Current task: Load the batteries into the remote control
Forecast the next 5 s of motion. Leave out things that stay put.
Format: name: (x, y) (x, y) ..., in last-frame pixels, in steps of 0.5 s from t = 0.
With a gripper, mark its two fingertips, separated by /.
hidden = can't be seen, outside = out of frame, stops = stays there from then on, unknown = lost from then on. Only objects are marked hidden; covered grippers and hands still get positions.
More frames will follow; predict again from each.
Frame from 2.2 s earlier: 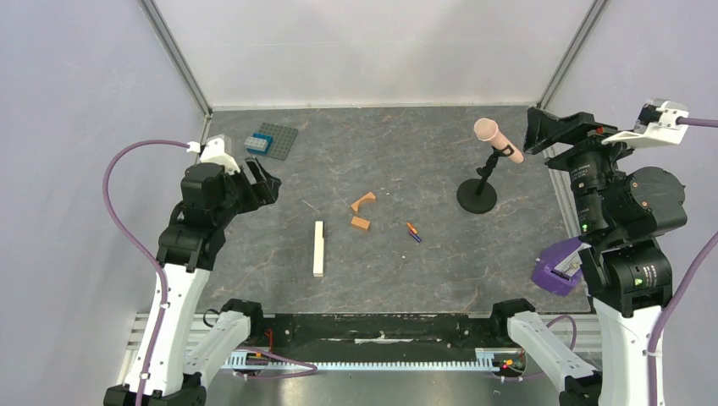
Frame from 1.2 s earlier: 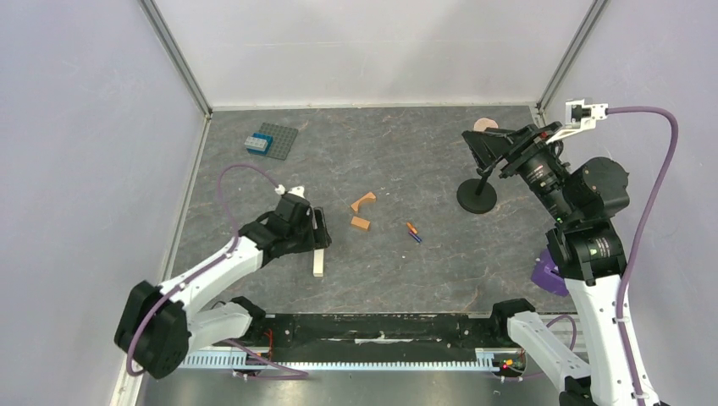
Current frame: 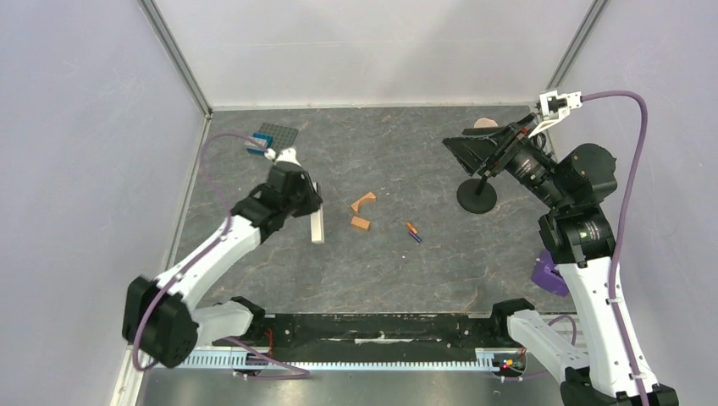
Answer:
white remote control: (316, 213) (321, 162) (333, 154) (334, 164) (336, 172) (334, 171) (329, 174) (326, 185) (323, 200) (328, 221) (328, 220)
white battery cover: (313, 213) (315, 162) (326, 154) (328, 164) (330, 172) (330, 171) (327, 174) (325, 185) (324, 200) (329, 220) (329, 219)
robot's left gripper: (313, 202)/(320, 200) (320, 147)/(325, 147) (333, 131)/(335, 132) (334, 148)/(334, 151) (339, 154)/(339, 157) (333, 150)/(341, 154) (327, 163)/(336, 164) (327, 166)/(334, 167) (332, 180)/(338, 186) (339, 205)/(337, 216) (336, 205)/(334, 218)
robot's right gripper: (445, 138)/(462, 130) (363, 173)/(377, 154) (327, 204)/(339, 183) (330, 215)/(334, 193) (326, 201)/(327, 188) (325, 185)/(329, 181) (334, 191)/(341, 185) (332, 202)/(338, 195) (335, 221)/(358, 188) (332, 254)/(341, 214) (324, 246)/(326, 235)

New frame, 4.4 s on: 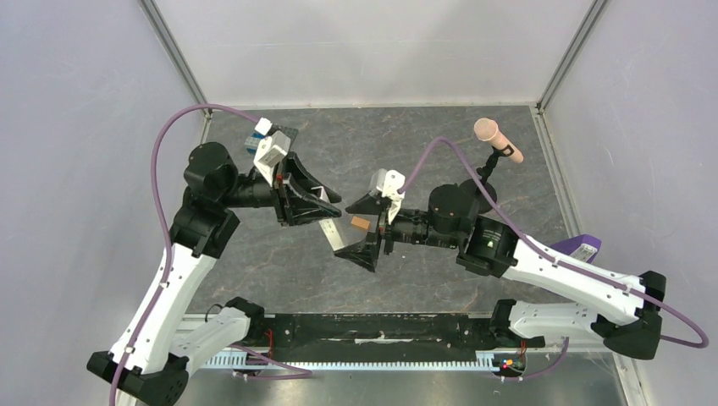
white remote control: (328, 221) (328, 220) (328, 220) (328, 222) (329, 229) (328, 232) (328, 235) (328, 239) (330, 240) (334, 232) (342, 215)
white battery cover: (329, 220) (329, 219) (330, 219) (330, 221) (330, 228) (329, 231) (329, 234) (330, 238) (331, 239) (335, 231) (343, 214)
robot's left gripper: (341, 200)/(341, 210) (335, 209)/(333, 221) (339, 204)/(335, 229) (337, 222)/(335, 242) (334, 226)/(332, 246) (334, 230)/(330, 257) (333, 224)/(330, 254) (334, 228)/(332, 249) (334, 234)/(333, 247) (337, 226)/(336, 238) (341, 207)/(341, 219)
robot's right gripper: (335, 251)/(344, 211) (324, 249)/(327, 229) (332, 242)/(334, 230) (344, 243)/(346, 231) (346, 249)/(348, 238) (345, 255)/(346, 244) (347, 258)/(348, 247) (349, 260)/(349, 248) (349, 258)/(350, 247) (340, 243)/(357, 215) (360, 223)/(367, 219)

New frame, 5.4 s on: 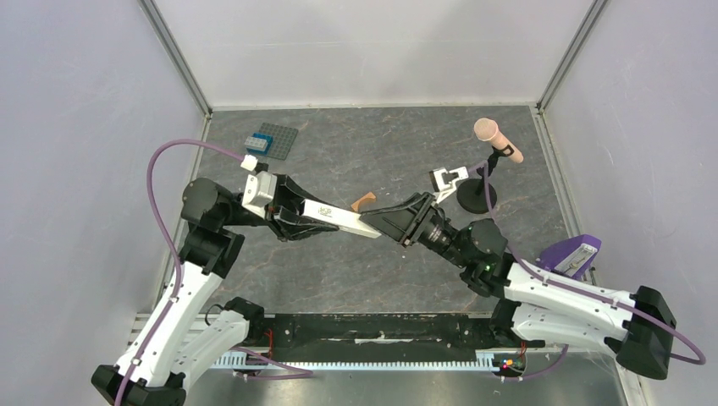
white remote control: (341, 220) (338, 229) (339, 226) (341, 222) (346, 223) (346, 217) (344, 221) (342, 219) (341, 217) (334, 214) (308, 202)
white battery cover: (342, 219) (338, 228) (340, 225) (342, 221) (347, 222) (347, 215) (346, 220) (343, 216) (346, 211) (349, 199) (347, 195)
robot's left gripper: (340, 210)/(338, 224) (336, 218)/(334, 232) (336, 217)/(334, 231) (339, 213)/(338, 226) (342, 214)/(341, 226) (341, 211)/(341, 222) (338, 215)/(339, 226) (337, 214)/(338, 225) (336, 212)/(337, 223) (331, 212)/(335, 221) (301, 200)/(308, 208)
robot's right gripper: (361, 217)/(359, 214) (351, 227)/(348, 226) (352, 228)/(348, 227) (354, 225)/(351, 224) (364, 226)/(359, 226) (365, 225)/(366, 227) (369, 228)/(373, 229) (371, 225)/(372, 226) (373, 222)/(373, 222) (378, 207)/(378, 207) (374, 206)/(374, 206)

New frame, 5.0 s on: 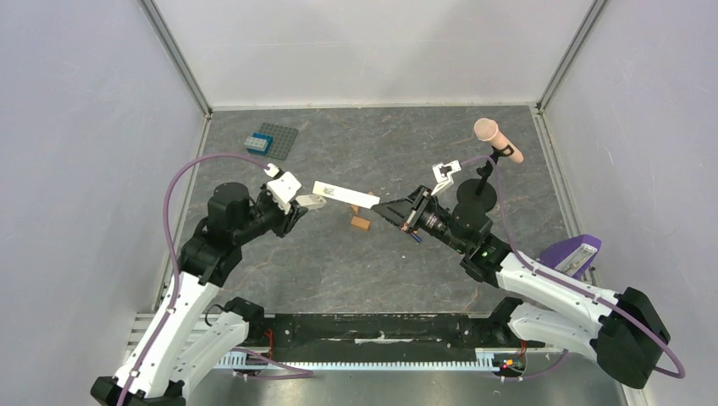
white remote control: (307, 202) (307, 202) (311, 204) (315, 207) (328, 234) (334, 259) (334, 264) (333, 266) (329, 257) (332, 242) (336, 223)
white battery cover: (347, 195) (349, 207) (345, 218) (341, 229) stops
robot's left gripper: (300, 200)/(307, 208) (298, 201)/(306, 209) (306, 205)/(313, 212) (308, 206)/(315, 213) (327, 229)/(329, 239) (331, 252)/(329, 264) (332, 257)/(328, 270) (332, 251)/(326, 274) (321, 235)/(323, 268) (312, 198)/(325, 205) (296, 184)/(304, 176)
robot's right gripper: (374, 206)/(374, 206) (370, 215)/(370, 215) (370, 226)/(370, 227) (367, 220)/(381, 229) (358, 244)/(369, 232) (362, 269)/(355, 245) (350, 277)/(341, 263) (346, 273)/(343, 272) (339, 263)/(337, 260) (341, 243)/(341, 239) (348, 229)/(350, 226)

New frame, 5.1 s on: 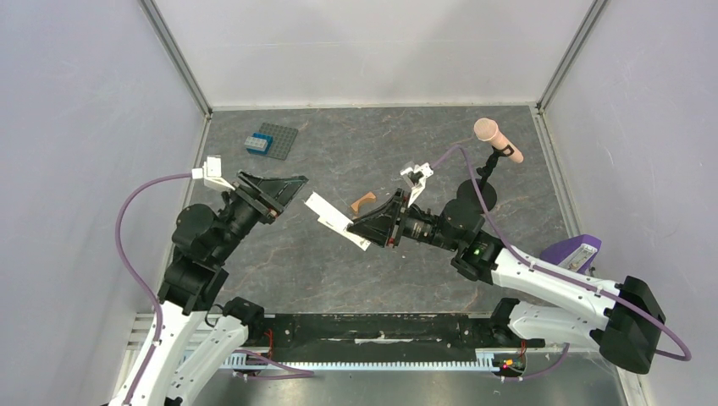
white remote control: (337, 220) (339, 212) (334, 204) (331, 206) (327, 211) (331, 218) (334, 220) (334, 220) (334, 220) (334, 220) (343, 219)
robot's left gripper: (298, 184)/(306, 175) (317, 187)/(322, 178) (336, 194)/(338, 191) (334, 194)/(336, 193) (329, 200)/(332, 200) (331, 209)/(335, 208) (335, 211)/(339, 210) (335, 210)/(339, 209) (334, 210)/(339, 209) (334, 210)/(339, 209) (348, 211)/(351, 213)
robot's right gripper: (349, 226)/(350, 223) (346, 216)/(348, 214) (342, 212)/(344, 210) (350, 220)/(358, 212) (384, 222)/(398, 218) (412, 241)/(425, 235) (411, 240)/(422, 234) (403, 232)/(416, 226) (405, 226)/(415, 222) (410, 222)/(412, 221) (398, 186)/(399, 186)

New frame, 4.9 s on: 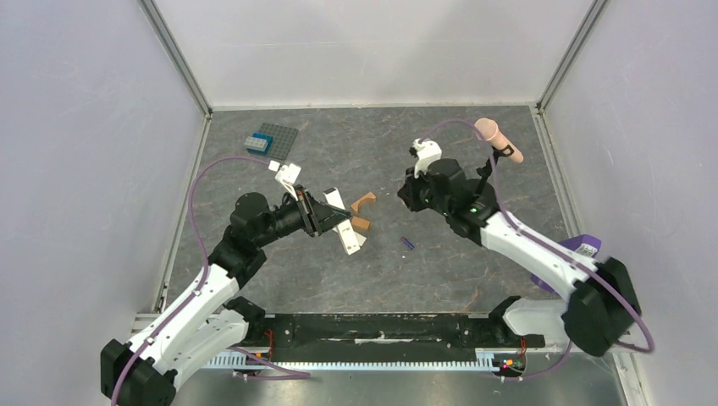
white remote control: (342, 221) (348, 209) (347, 203) (347, 204) (346, 204) (346, 202) (343, 200) (343, 200) (342, 199) (344, 194) (341, 191)
orange battery: (403, 201) (383, 196) (355, 216) (355, 216) (354, 216) (353, 215) (355, 215) (355, 214) (353, 213) (354, 208) (352, 205)
robot's left gripper: (346, 211)/(349, 212) (352, 196)/(354, 198) (351, 191)/(353, 191) (352, 191)/(353, 190) (352, 193)/(353, 192) (351, 191)/(352, 190) (349, 189)/(350, 188) (349, 189)/(350, 188) (348, 188)/(349, 187) (347, 181)/(348, 180) (344, 176)/(345, 175)
robot's right gripper: (400, 193)/(401, 192) (378, 194)/(379, 193) (351, 213)/(352, 211) (349, 212)/(350, 210) (350, 210)/(351, 209) (350, 210)/(351, 209) (351, 212)/(353, 211) (350, 213)/(352, 211) (347, 219)/(356, 209) (356, 216)/(372, 203) (359, 210)/(380, 213)

